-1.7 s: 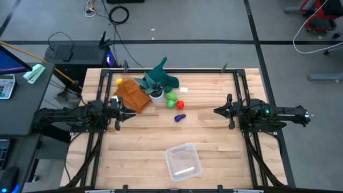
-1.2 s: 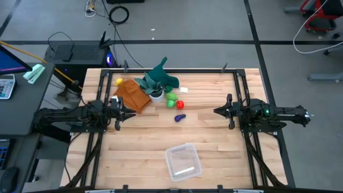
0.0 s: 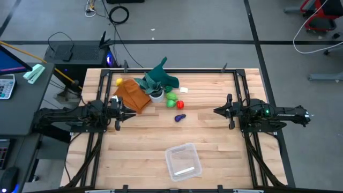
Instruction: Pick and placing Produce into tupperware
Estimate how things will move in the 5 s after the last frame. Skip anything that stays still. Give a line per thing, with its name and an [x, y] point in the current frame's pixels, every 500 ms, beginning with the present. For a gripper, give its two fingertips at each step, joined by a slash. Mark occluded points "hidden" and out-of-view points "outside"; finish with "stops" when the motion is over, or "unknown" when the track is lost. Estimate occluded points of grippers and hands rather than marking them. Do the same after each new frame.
robot's left gripper: [136, 112]/[136, 115] [136, 112]/[136, 115] [136, 112]/[136, 114] [136, 111]/[136, 114] [136, 109]/[136, 111] [129, 95]/[129, 97] [122, 91]/[122, 93] [118, 86]/[118, 88] [112, 76]/[113, 77] [109, 64]/[111, 65] [126, 58]/[127, 59]
robot's right gripper: [214, 111]/[214, 111] [214, 111]/[214, 111] [214, 111]/[214, 111] [214, 111]/[214, 111] [215, 108]/[215, 108] [219, 104]/[219, 104] [237, 95]/[237, 95] [244, 84]/[244, 84] [247, 76]/[247, 76] [237, 65]/[237, 65] [234, 61]/[234, 61]

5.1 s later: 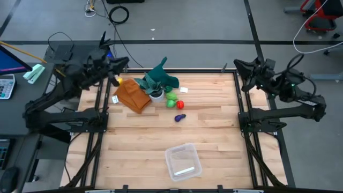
robot's left gripper: [130, 58]/[131, 59] [141, 72]/[140, 73] [142, 71]/[141, 72] [145, 51]/[145, 51] [133, 54]/[134, 55] [114, 60]/[117, 60] [125, 72]/[131, 73] [133, 66]/[139, 67] [139, 55]/[143, 56] [127, 64]/[132, 66] [119, 75]/[124, 77]
robot's right gripper: [232, 61]/[232, 61] [216, 74]/[216, 74] [204, 74]/[204, 74] [195, 58]/[195, 58] [193, 66]/[193, 66] [191, 71]/[191, 70] [186, 84]/[186, 83] stops

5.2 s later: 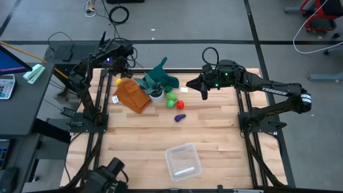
robot's left gripper: [115, 77]/[121, 79] [113, 75]/[121, 78] [113, 82]/[121, 84] [115, 80]/[123, 83] [116, 79]/[124, 82] [117, 80]/[125, 82] [116, 80]/[124, 82] [114, 81]/[122, 83] [115, 83]/[122, 84] [117, 84]/[123, 86] [119, 85]/[126, 86]
robot's right gripper: [186, 85]/[187, 84] [186, 85]/[187, 84] [186, 85]/[187, 84] [186, 86]/[186, 85] [186, 87]/[186, 87] [186, 87]/[186, 87] [186, 87]/[186, 87] [186, 87]/[186, 87] [186, 87]/[186, 87] [186, 89]/[186, 89] [185, 92]/[185, 91]

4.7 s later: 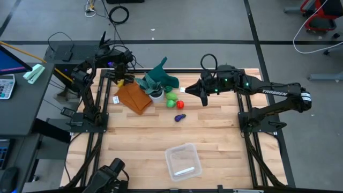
yellow toy lemon: [121, 83] [124, 81] [125, 81] [125, 81] [126, 81] [126, 79] [128, 70] [136, 60] [152, 58] [168, 76] [184, 94]
robot's left gripper: [118, 85]/[124, 86] [119, 85]/[127, 86] [120, 82]/[129, 84] [122, 81]/[130, 83] [123, 82]/[130, 83] [124, 80]/[130, 81] [126, 72]/[132, 73] [137, 59]/[143, 60] [153, 56]/[158, 57] [169, 76]/[174, 79] [183, 94]/[187, 98]
robot's right gripper: [185, 91]/[185, 90] [185, 92]/[185, 91] [185, 92]/[185, 91] [185, 91]/[185, 90] [185, 91]/[185, 90] [185, 91]/[185, 90] [185, 91]/[185, 90] [185, 91]/[185, 90] [186, 92]/[186, 91] [195, 95]/[195, 94] [212, 94]/[212, 93]

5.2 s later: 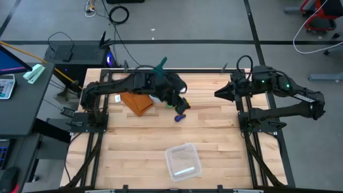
yellow toy lemon: [185, 103] [187, 131] [185, 153] [183, 160] [180, 161] stops
robot's left gripper: [184, 102]/[189, 107] [187, 132]/[190, 139] [185, 152]/[189, 159] [186, 160]/[191, 166] [180, 158]/[186, 163] [177, 160]/[183, 164] [176, 159]/[182, 164] [176, 159]/[182, 164] [177, 156]/[183, 161] stops
robot's right gripper: [215, 95]/[215, 94] [217, 105]/[217, 104] [217, 107]/[217, 106] stops

